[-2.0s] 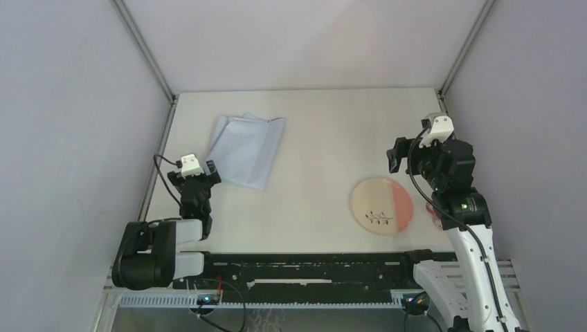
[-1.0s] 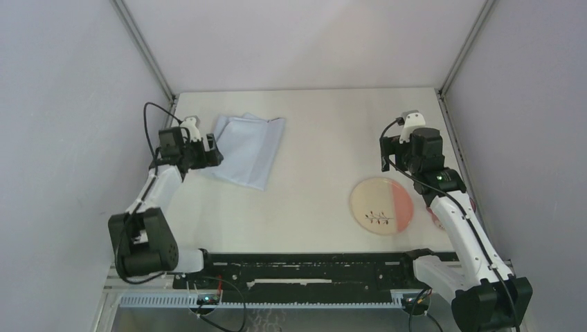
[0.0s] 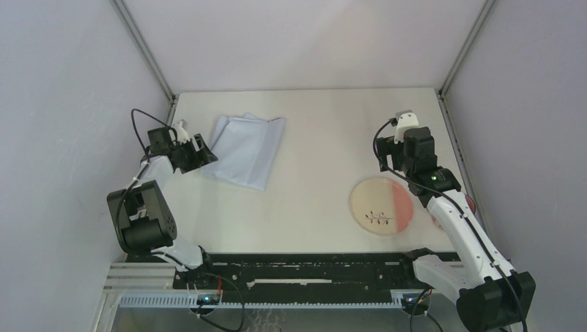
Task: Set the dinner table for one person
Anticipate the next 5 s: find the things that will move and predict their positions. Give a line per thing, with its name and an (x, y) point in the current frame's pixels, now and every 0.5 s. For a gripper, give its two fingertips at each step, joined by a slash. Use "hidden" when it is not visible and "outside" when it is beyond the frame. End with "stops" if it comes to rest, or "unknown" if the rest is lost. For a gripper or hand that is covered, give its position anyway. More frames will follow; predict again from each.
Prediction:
light blue checked tablecloth: (245, 150) (245, 150) (246, 150) (248, 148) (250, 147) (254, 147) (257, 155) (259, 171) (260, 184) stops
robot's left gripper: (201, 165)/(217, 159) (200, 170)/(216, 163) (204, 170)/(216, 164) (215, 166)/(217, 166) (213, 164)/(213, 164) (228, 147)/(228, 147) (244, 149)/(244, 149) (241, 176)/(241, 176) (244, 197)/(258, 208) (205, 177)/(226, 181) (194, 181)/(214, 177)
robot's right gripper: (384, 155)/(411, 149) (386, 154)/(413, 148) (383, 154)/(410, 147) (382, 155)/(409, 148) (372, 160)/(397, 151) (357, 156)/(380, 145) (336, 142)/(358, 129) (317, 147)/(337, 138) (320, 136)/(340, 129) (309, 148)/(328, 136) (279, 175)/(294, 158)

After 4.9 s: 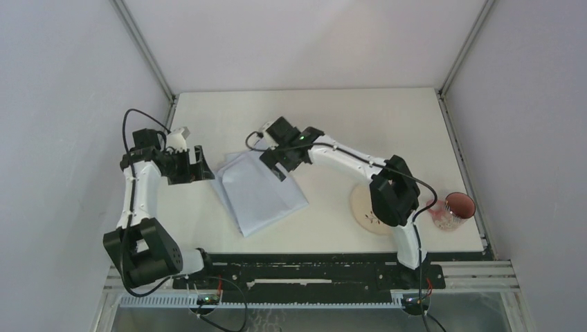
light blue checked tablecloth: (260, 187) (260, 187) (260, 187) (260, 187) (260, 187) (260, 183) (260, 177) (244, 144) (320, 129) (286, 149) (287, 157)
robot's left gripper: (193, 180)/(214, 177) (179, 183)/(196, 173) (168, 184)/(188, 173) (147, 185)/(170, 172) (146, 186)/(170, 173) (152, 189)/(175, 176) (156, 192)/(179, 180) (160, 191)/(182, 180) (167, 193)/(188, 181) (172, 191)/(192, 180) (183, 189)/(201, 178)
robot's right gripper: (282, 172)/(298, 156) (267, 171)/(282, 152) (246, 195)/(259, 175) (234, 205)/(248, 185) (233, 214)/(247, 195) (240, 208)/(245, 201) (243, 193)/(243, 193) (262, 126)/(262, 126) (323, 68)/(323, 68) (281, 97)/(281, 97) (280, 112)/(280, 112)

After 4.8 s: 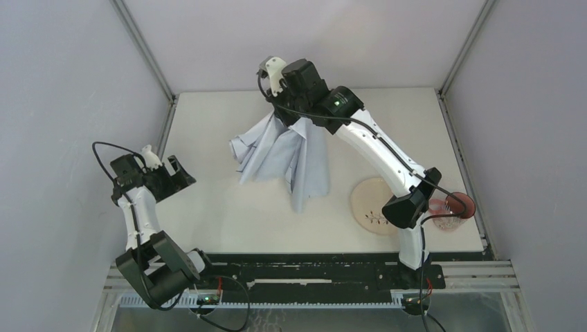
light blue checked tablecloth: (287, 156) (286, 160) (289, 156) (287, 159) (287, 162) (287, 164) (288, 164) (288, 165) (282, 168) (271, 173) (263, 175)
robot's left gripper: (174, 191)/(194, 180) (206, 174)/(223, 169) (216, 161)/(232, 158) (218, 153)/(232, 150) (219, 143)/(232, 140) (224, 142)/(235, 140) (228, 145)/(241, 146) (233, 146)/(233, 146) (232, 148)/(232, 148) (229, 144)/(229, 144) (222, 137)/(222, 137)
robot's right gripper: (278, 112)/(278, 112) (274, 119)/(274, 119) (283, 111)/(283, 111) (278, 115)/(278, 115) (274, 122)/(274, 122) (277, 120)/(277, 120) (275, 121)/(275, 121) (276, 122)/(276, 122) (275, 123)/(278, 120) (276, 137)/(282, 132) (286, 161)/(291, 155)

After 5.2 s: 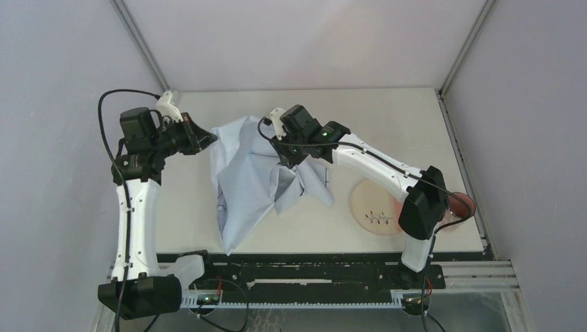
light blue checked tablecloth: (260, 174) (230, 170) (223, 154) (216, 152) (209, 150) (204, 149) (207, 149) (210, 151) (210, 152) (210, 154) (226, 157)
robot's left gripper: (216, 136)/(216, 136) (186, 115)/(186, 115) (162, 85)/(162, 85) (169, 94)/(169, 94) (167, 92)/(167, 92) (168, 92)/(168, 92) (173, 98)/(173, 98) (177, 104)/(177, 104) (177, 105)/(177, 105) (177, 105)/(177, 105) (182, 115)/(185, 113)
robot's right gripper: (282, 163)/(288, 157) (279, 184)/(285, 178) (284, 185)/(290, 179) (278, 179)/(286, 171) (259, 182)/(266, 171) (238, 184)/(245, 170) (236, 186)/(241, 170) (240, 173)/(245, 158) (227, 183)/(232, 169) (230, 181)/(230, 181) (259, 135)/(259, 135)

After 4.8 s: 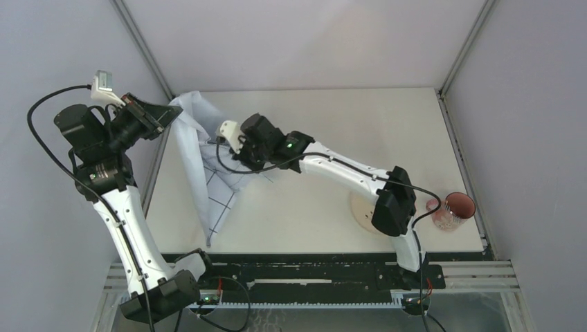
light blue checked tablecloth: (215, 159) (250, 154) (295, 142) (331, 129) (361, 116) (374, 112) (377, 115) (375, 117) (332, 115) (308, 124) (300, 142)
robot's left gripper: (179, 108)/(180, 107) (191, 124)/(196, 121) (229, 147)/(238, 146) (246, 166)/(257, 170) (270, 171)/(283, 184) (287, 176)/(299, 194) (288, 175)/(296, 184) (287, 181)/(287, 181) (221, 106)/(221, 106) (143, 68)/(143, 68) (164, 98)/(164, 98)
robot's right gripper: (245, 161)/(245, 161) (285, 93)/(285, 93) (329, 41)/(329, 41) outside outside outside outside outside (470, 0)/(470, 0) (476, 6)/(476, 6) (488, 5)/(488, 5)

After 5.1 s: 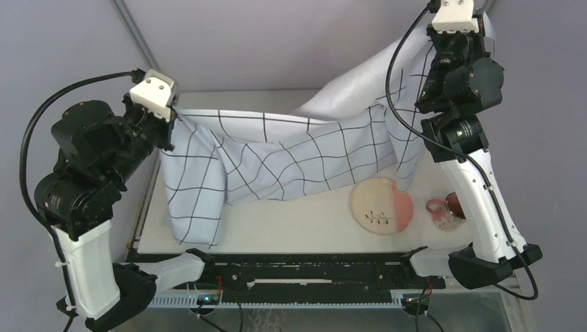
light blue checked tablecloth: (298, 147) (300, 160) (303, 186) (309, 167) (308, 165) (307, 162) (313, 159) (319, 158) (320, 159) (321, 164) (321, 164)
robot's left gripper: (177, 107)/(177, 107) (145, 151)/(145, 151) (177, 134)/(177, 134) (204, 114)/(204, 114) (209, 114)/(209, 114) (216, 113)/(216, 113) (206, 102)/(229, 112) (204, 113)/(229, 122) (196, 149)/(218, 144) (207, 152)/(228, 147) (207, 158)/(228, 153)
robot's right gripper: (481, 8)/(481, 8) (531, 56)/(531, 56) (486, 55)/(486, 55) (433, 61)/(433, 61) (416, 68)/(416, 68) (399, 78)/(399, 78) (409, 67)/(421, 63) (419, 63)/(443, 57) (424, 63)/(445, 55) (403, 71)/(428, 65) (376, 97)/(401, 89)

